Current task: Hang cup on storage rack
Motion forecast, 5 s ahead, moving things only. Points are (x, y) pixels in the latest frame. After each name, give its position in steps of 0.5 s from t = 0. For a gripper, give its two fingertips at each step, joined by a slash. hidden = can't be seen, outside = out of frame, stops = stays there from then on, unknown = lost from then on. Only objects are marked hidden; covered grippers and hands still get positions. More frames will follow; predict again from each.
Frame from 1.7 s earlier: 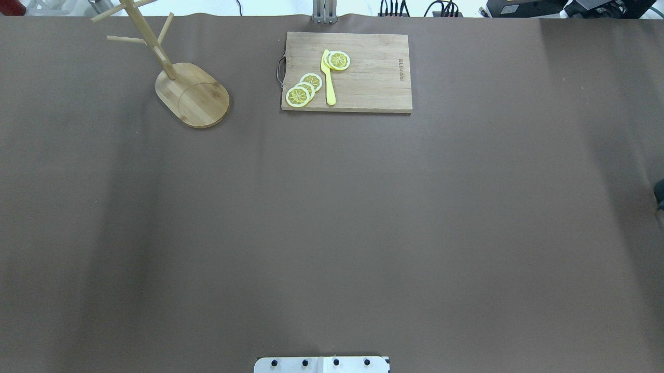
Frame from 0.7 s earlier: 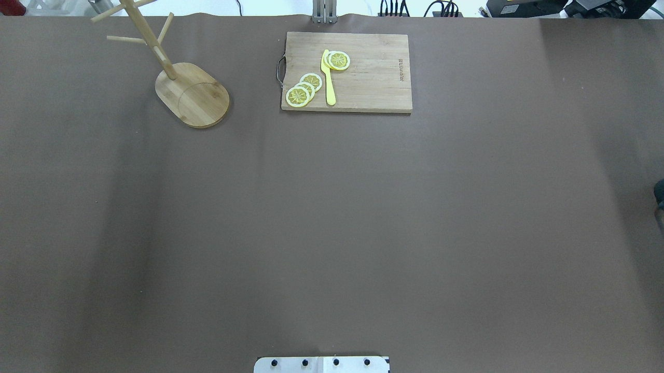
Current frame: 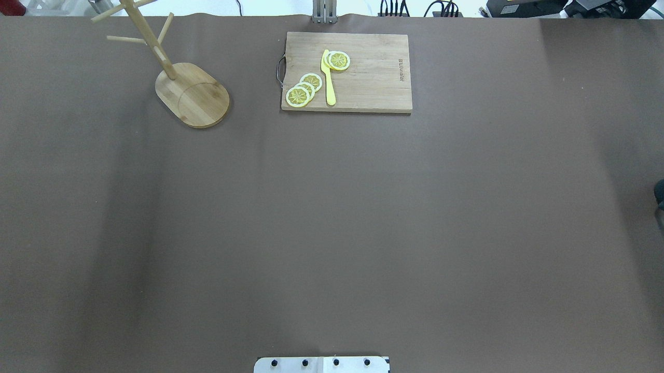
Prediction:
dark teal cup: (661, 194) (661, 194) (661, 194) (661, 194) (657, 178) (638, 155) (588, 143) (487, 160) (372, 189) (331, 203) (319, 211)
robot's right gripper: outside outside outside outside outside outside (611, 133)/(612, 133) (495, 149)/(497, 148) (394, 182)/(396, 181) (348, 198)/(350, 197) (338, 206)/(340, 206)

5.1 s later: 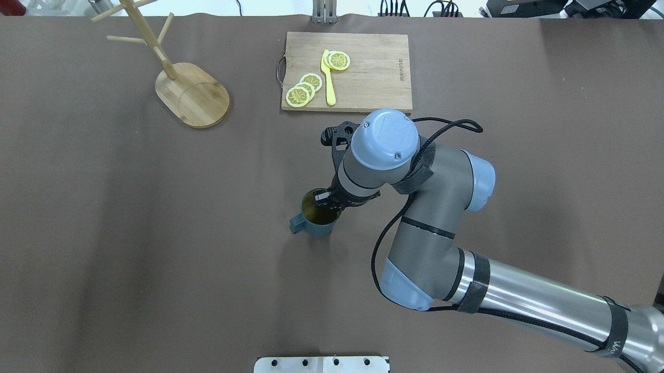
robot's left gripper: outside outside outside outside/(7, 142) (84, 126)/(99, 151) (176, 156)/(190, 187) (262, 211)/(281, 243) (277, 221)/(298, 253) (281, 217)/(303, 248) (285, 218)/(305, 245) (286, 214)/(304, 238)
robot's right gripper: (337, 207)/(339, 206) (326, 207)/(340, 205) (318, 191)/(359, 185) (396, 151)/(438, 149) (483, 137)/(523, 133) (524, 139)/(563, 134) (563, 130)/(601, 125) (574, 127)/(612, 122) (580, 130)/(617, 124) (586, 132)/(624, 126) (591, 133)/(629, 127)

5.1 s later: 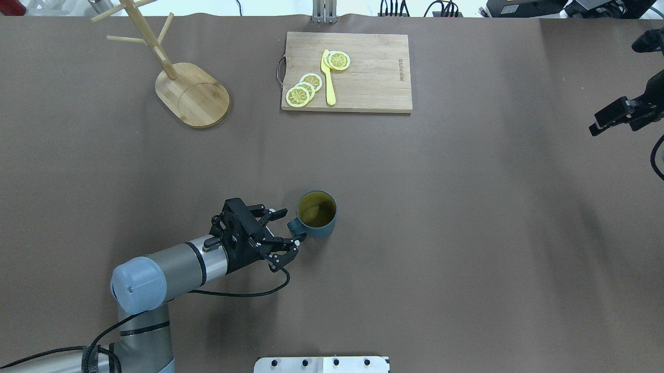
dark teal cup: (315, 214) (315, 209) (310, 181) (303, 149) (287, 112) (252, 66) (221, 30) (205, 8) (185, 1) (177, 1) (172, 2)
robot's left gripper: (286, 213)/(303, 235) (292, 215)/(301, 225) (295, 214)/(300, 220) (291, 178)/(297, 182) (265, 127)/(270, 126) (225, 77)/(227, 71) (199, 43)/(199, 34) (186, 19)/(184, 9) outside outside outside
robot's right gripper: (593, 132)/(630, 127) (598, 130)/(636, 125) (601, 128)/(639, 124) (610, 124)/(648, 120) (631, 119)/outside (647, 120)/outside stops

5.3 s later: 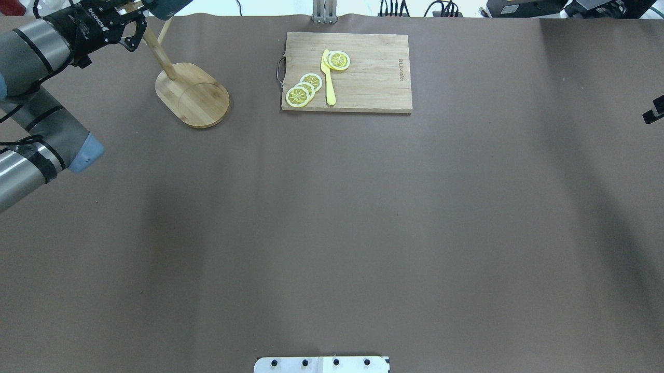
robot's left gripper: (156, 4)/outside (155, 14)/(149, 5) (150, 21)/(144, 11) (154, 41)/outside (116, 66)/(95, 19) (51, 82)/(49, 60) outside outside outside outside outside
robot's right gripper: (647, 119)/outside (646, 119)/outside (646, 118)/outside (645, 117)/outside (645, 116)/outside (647, 113)/outside (653, 107)/outside (661, 107)/outside outside outside outside

